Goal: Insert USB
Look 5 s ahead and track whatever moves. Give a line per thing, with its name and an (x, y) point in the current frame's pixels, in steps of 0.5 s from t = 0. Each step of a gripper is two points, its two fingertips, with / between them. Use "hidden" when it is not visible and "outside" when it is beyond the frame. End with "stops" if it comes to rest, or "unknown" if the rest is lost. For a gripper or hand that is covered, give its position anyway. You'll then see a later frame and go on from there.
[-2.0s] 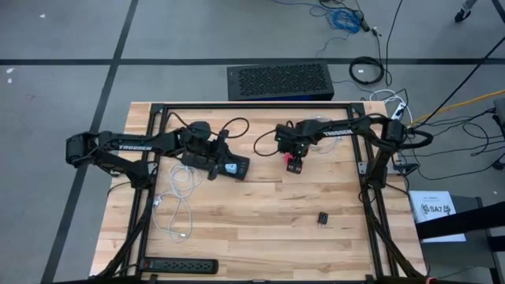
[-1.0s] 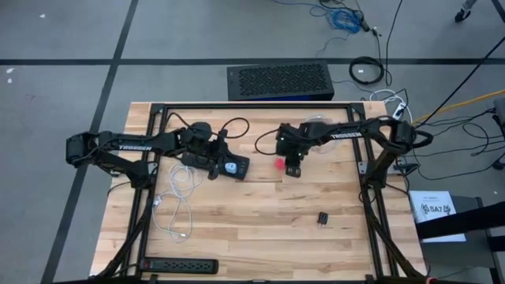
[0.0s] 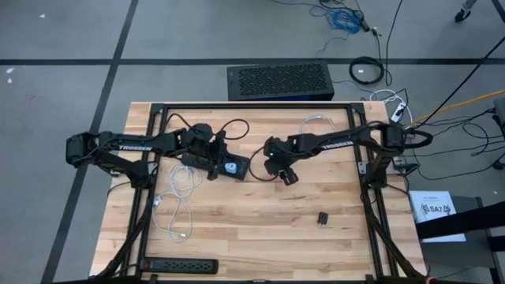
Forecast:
pink USB charger: (273, 173) (270, 171) (258, 163) (256, 157) (252, 149) (244, 154) (242, 157) (250, 148) (262, 143) stops
wide black power strip: (215, 163) (215, 163) (215, 163) (217, 162) (237, 168) (252, 172) (257, 174) (251, 174) stops
light blue USB charger: (230, 168) (230, 167) (230, 167) (232, 167) (251, 175) (266, 181) (273, 181) (268, 180) stops
robot's left gripper: (237, 161)/(237, 161) (237, 158)/(237, 159) (209, 145)/(209, 146) (197, 152)/(197, 152) (221, 160)/(221, 160) (233, 165)/(233, 165) (239, 163)/(239, 163) (248, 160)/(248, 160) (255, 150)/(255, 150) (261, 150)/(259, 158) (264, 147)/(262, 157)
robot's right gripper: (276, 173)/(271, 162) (273, 173)/(270, 168) (257, 166)/(257, 161) (254, 160)/(255, 155) (251, 152)/(253, 147) (242, 157)/(244, 152) (240, 159)/(242, 154) (247, 151)/(249, 146) (264, 146)/(265, 141) (264, 149)/(264, 144) (263, 150)/(264, 145)

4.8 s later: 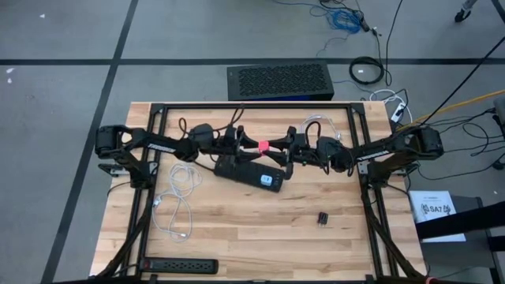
pink USB charger: (264, 147) (264, 147) (264, 147) (264, 151) (263, 157) (262, 159) (261, 159) (260, 158) (260, 157) (260, 153) (257, 153)
robot's left gripper: (263, 148)/(261, 157) (267, 150)/(266, 161) (268, 150)/(267, 158) (267, 155)/(266, 163) (264, 160)/(263, 168) (263, 161)/(262, 169) (263, 160)/(262, 168) (263, 160)/(262, 168) (263, 160)/(262, 168) (256, 155)/(257, 165) (219, 152)/(219, 152)
robot's right gripper: (263, 150)/(264, 145) (263, 150)/(264, 144) (263, 150)/(264, 145) (262, 155)/(264, 145) (267, 156)/(269, 145) (264, 164)/(265, 153) (263, 165)/(263, 154) (260, 162)/(260, 157) (261, 162)/(261, 156) (260, 155)/(261, 149) (257, 155)/(258, 150)

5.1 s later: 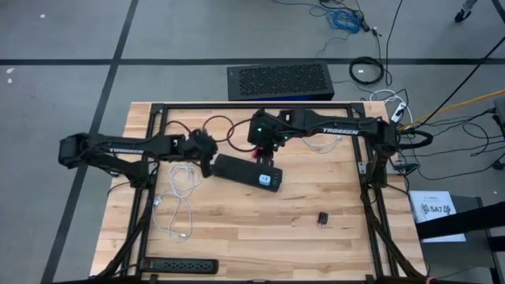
pink USB charger: (256, 153) hidden hidden hidden hidden hidden hidden hidden hidden (250, 166) (252, 166)
robot's left gripper: (215, 153)/(215, 154) (209, 160)/(209, 160) (215, 165)/(215, 165) (217, 166)/(217, 166) stops
robot's right gripper: (255, 156)/(256, 151) (244, 163)/(246, 158) (243, 162)/(245, 157) (247, 166)/(249, 161) (247, 167)/(248, 162) (247, 168)/(248, 163) (246, 170)/(247, 164) (248, 170)/(250, 165) (249, 172)/(250, 164) (246, 167)/(248, 158) (254, 164)/(255, 159)

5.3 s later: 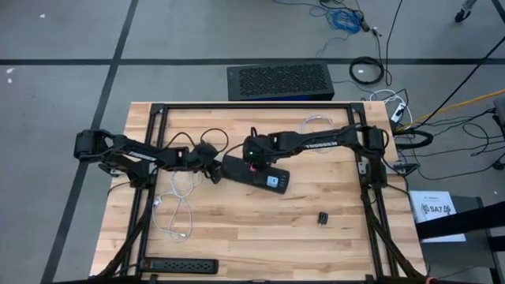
short white USB cable: (320, 134) (320, 134) (320, 134) (319, 135) (319, 135) (318, 136) (298, 147) (277, 158) (273, 162) stops
robot's left gripper: (222, 164)/(222, 164) (222, 160)/(222, 160) (221, 150)/(222, 150) (221, 152)/(221, 152) (221, 152)/(221, 152) (222, 154)/(222, 154) (222, 154)/(222, 155) (222, 155)/(222, 155) (225, 159)/(225, 159) (239, 165)/(238, 166) (255, 169)/(250, 176)
robot's right gripper: (253, 164)/(253, 164) (254, 163)/(254, 163) (260, 144)/(261, 144) (314, 123)/(315, 119) (313, 120)/(313, 114) (312, 120)/(312, 120) (293, 113)/(293, 113) (272, 155)/(272, 155) (264, 170)/(264, 170) (262, 166)/(262, 166) (259, 173)/(259, 173)

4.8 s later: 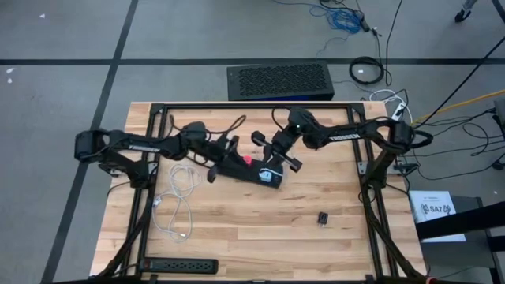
short white USB cable: (273, 159) (273, 159) (273, 158) (273, 156) (274, 153) (274, 151) stops
robot's left gripper: (249, 168)/(245, 174) (258, 168)/(253, 175) (257, 160)/(253, 166) (256, 155)/(251, 161) (259, 156)/(254, 163) (259, 161)/(258, 161) (261, 154)/(261, 154) (262, 139)/(262, 140) (264, 142)/(264, 143) (264, 140)/(264, 141) (264, 145)/(264, 146)
robot's right gripper: (260, 171)/(260, 171) (260, 174)/(260, 174) (259, 173)/(259, 173) (255, 162)/(255, 162) (254, 161)/(254, 161) (254, 162)/(254, 162) (266, 135)/(264, 131) (279, 147)/(280, 142) (260, 150)/(262, 144) (257, 145)/(258, 141) (257, 149)/(257, 149)

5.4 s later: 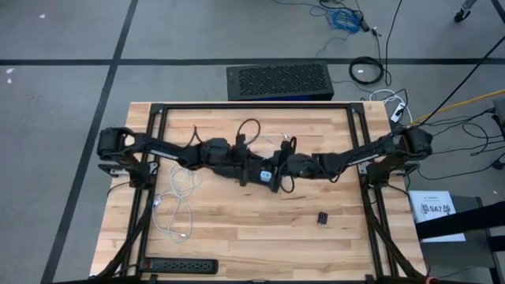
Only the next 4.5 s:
robot's left gripper: (267, 160)/(267, 161) (269, 163)/(269, 163) (267, 165)/(267, 165) (270, 165)/(270, 166) (270, 166)/(270, 166) (269, 167)/(269, 167) (271, 166)/(271, 169) (265, 152)/(265, 157) (238, 167)/(239, 171) (240, 170)/(240, 170)
robot's right gripper: (259, 165)/(259, 165) (262, 171)/(262, 171) (260, 174)/(260, 174) stops

